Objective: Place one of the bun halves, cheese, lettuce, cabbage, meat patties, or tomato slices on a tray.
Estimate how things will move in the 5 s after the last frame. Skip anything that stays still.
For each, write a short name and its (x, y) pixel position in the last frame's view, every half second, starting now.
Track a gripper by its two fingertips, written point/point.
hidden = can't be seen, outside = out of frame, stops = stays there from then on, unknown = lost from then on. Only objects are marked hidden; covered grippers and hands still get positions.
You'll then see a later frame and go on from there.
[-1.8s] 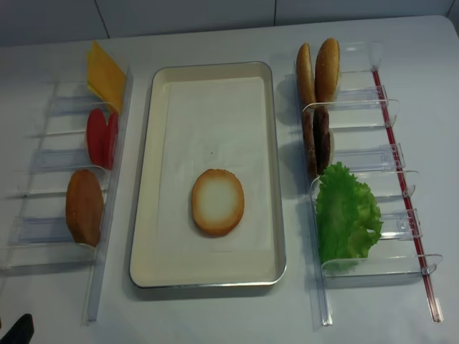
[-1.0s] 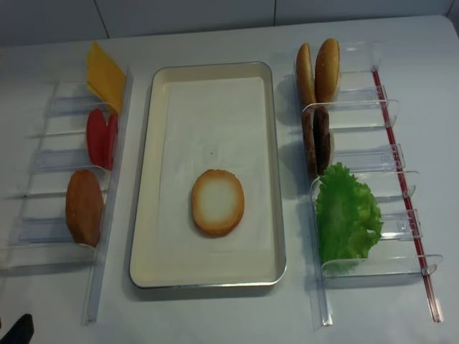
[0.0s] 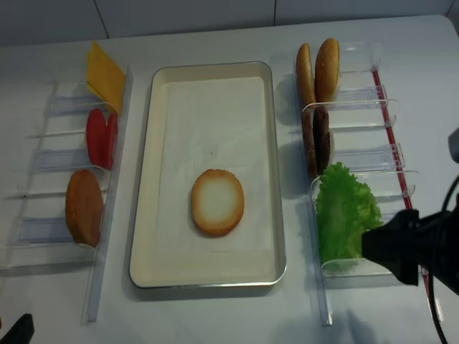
round green lettuce leaf: (338, 214) (338, 214) (338, 214) (337, 213) (333, 211) (318, 199) (250, 177) (204, 168) (197, 194) (206, 197) (211, 194)
right gripper: (363, 254)/(367, 244) (337, 234)/(344, 225) (316, 219)/(339, 220) (312, 212)/(339, 216) (329, 212)/(336, 212) (321, 201)/(326, 201) (254, 180)/(259, 178) (205, 170)/(209, 167) (199, 190)/(203, 187) (215, 193)/(219, 190) (223, 192)/(228, 189)

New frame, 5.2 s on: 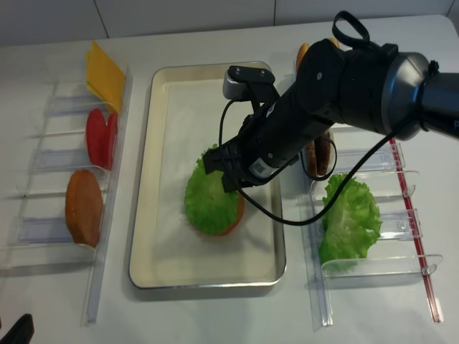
round green lettuce leaf: (212, 191) (215, 201) (218, 200) stops
right gripper: (225, 191)/(229, 188) (229, 198)/(234, 195) (225, 194)/(252, 183) (222, 178)/(264, 160) (231, 137)/(277, 118) (254, 98)/(300, 76) outside outside outside outside outside

